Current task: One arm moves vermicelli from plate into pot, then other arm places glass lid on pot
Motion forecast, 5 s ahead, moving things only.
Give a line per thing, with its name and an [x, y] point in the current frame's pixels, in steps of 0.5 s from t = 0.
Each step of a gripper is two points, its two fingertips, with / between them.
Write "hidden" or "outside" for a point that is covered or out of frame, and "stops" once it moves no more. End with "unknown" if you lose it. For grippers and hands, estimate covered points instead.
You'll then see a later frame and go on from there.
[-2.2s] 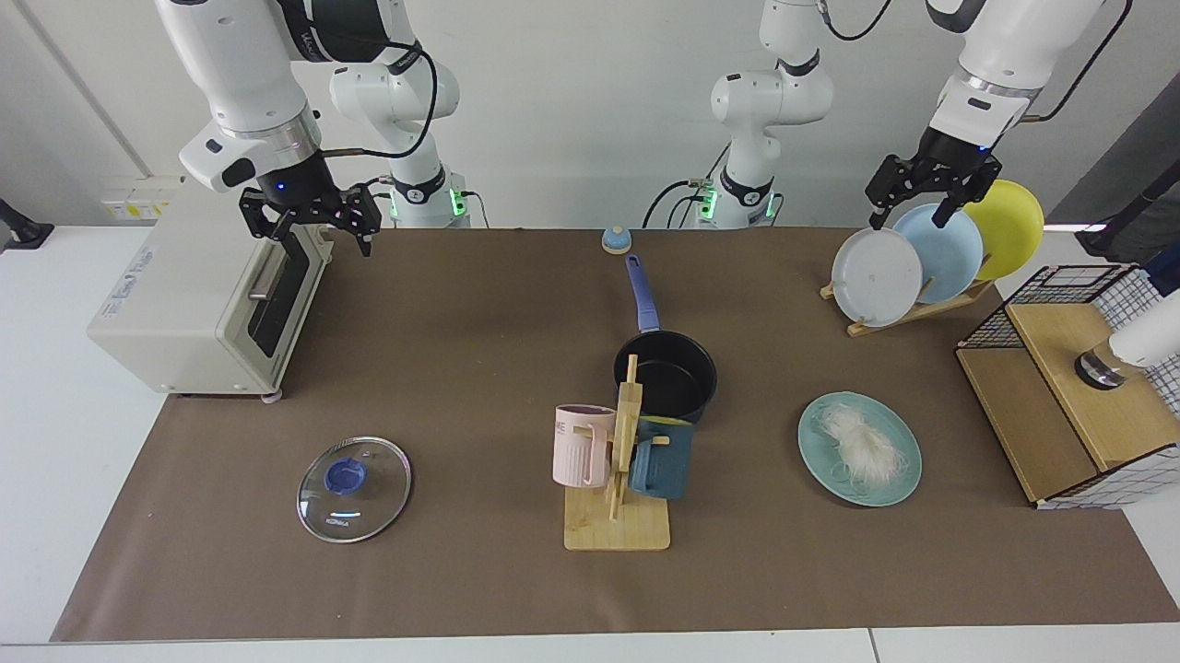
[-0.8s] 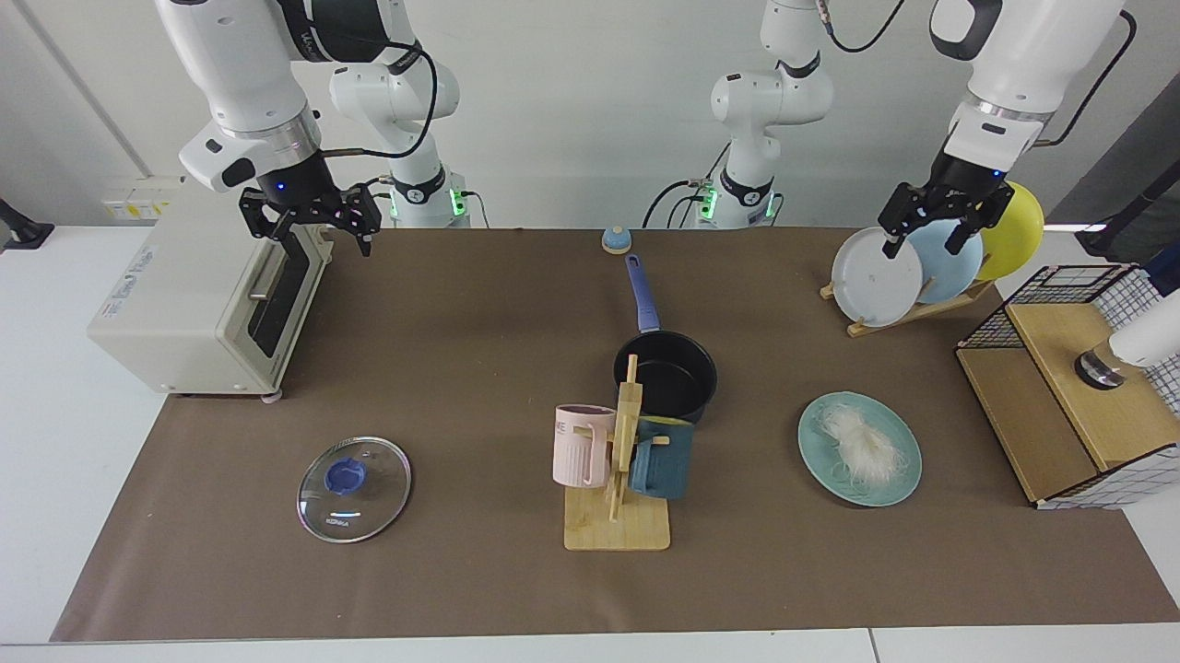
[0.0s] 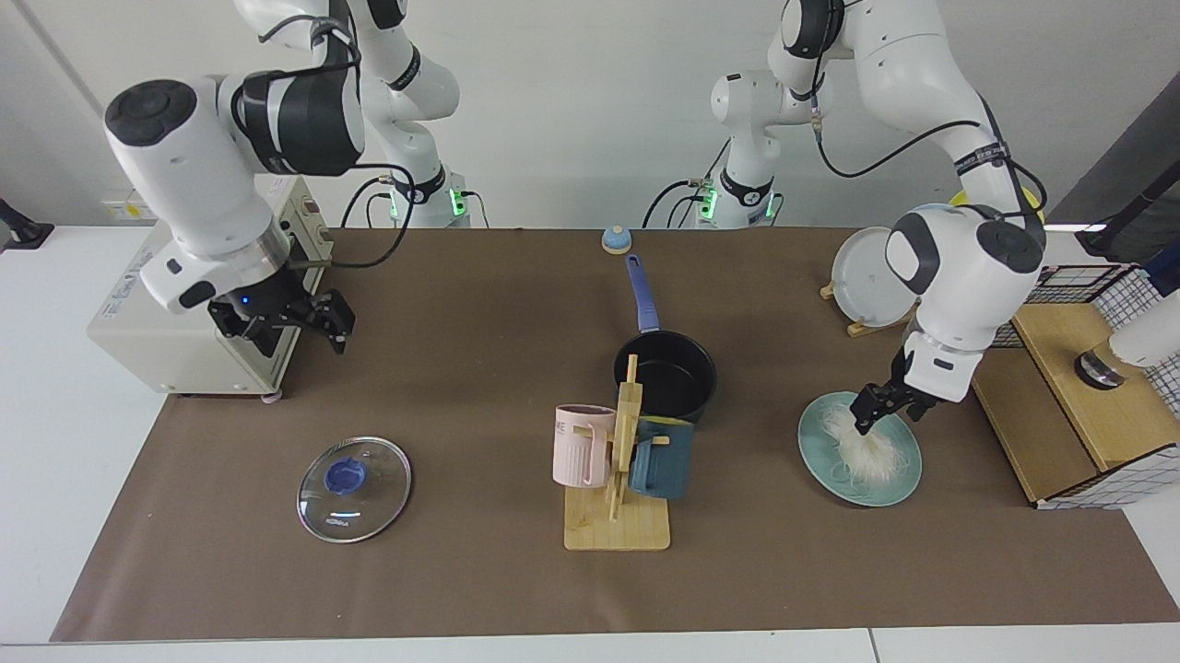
white vermicelli bundle: [861, 448] [863, 451] [863, 449] [857, 425] [808, 377] [709, 359] [669, 379] stops
glass lid with blue knob: [354, 488] [354, 488] [354, 488] [354, 488] [354, 488] [355, 488] [357, 487] [343, 439] [376, 355] [472, 294] [620, 317]
robot's left gripper: [863, 429]/[911, 417] [842, 462]/[887, 449] [834, 460]/[876, 450] [846, 442]/[869, 436] [803, 367]/[826, 363] [674, 354]/[696, 351] [651, 375]/[671, 372] [652, 393]/[681, 389] [740, 337]/[789, 322] [838, 273]/[892, 262] [853, 261]/[908, 254]
robot's right gripper: [274, 347]/[341, 346] [290, 469]/[354, 467] [310, 499]/[370, 496] [318, 497]/[377, 493] [320, 494]/[379, 491] [321, 491]/[379, 488] [333, 488]/[374, 486] [320, 455]/[364, 452] [303, 348]/[349, 347] [452, 271]/[495, 273] [613, 312]/[651, 319]

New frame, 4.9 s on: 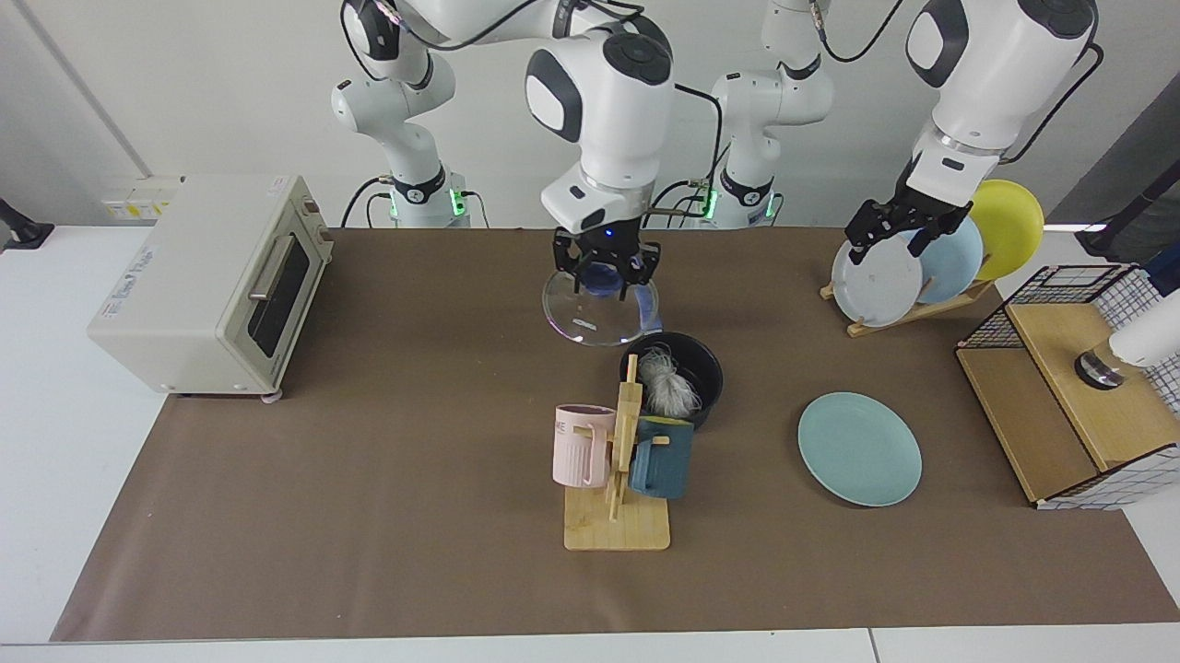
glass lid with blue knob: [601, 300] [665, 355] [671, 370] stops
robot's right gripper: [577, 289]/[616, 296] [647, 345]/[685, 350] [652, 363]/[689, 368] [654, 364]/[691, 368] [658, 371]/[694, 375] [655, 368]/[692, 373] [650, 366]/[694, 371] [637, 344]/[694, 352] [485, 262]/[551, 271] [366, 276]/[427, 281] [296, 279]/[357, 284]

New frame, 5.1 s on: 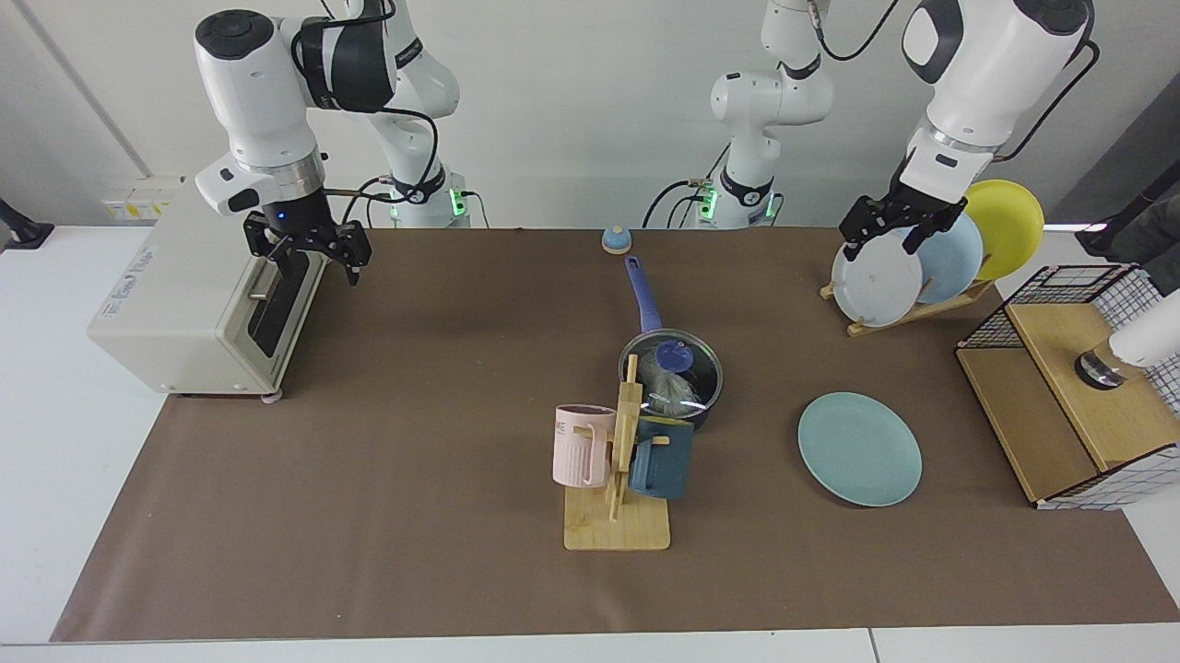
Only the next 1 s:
robot's right gripper: [293, 278]/[355, 283] [281, 268]/[344, 272] [254, 252]/[319, 259]

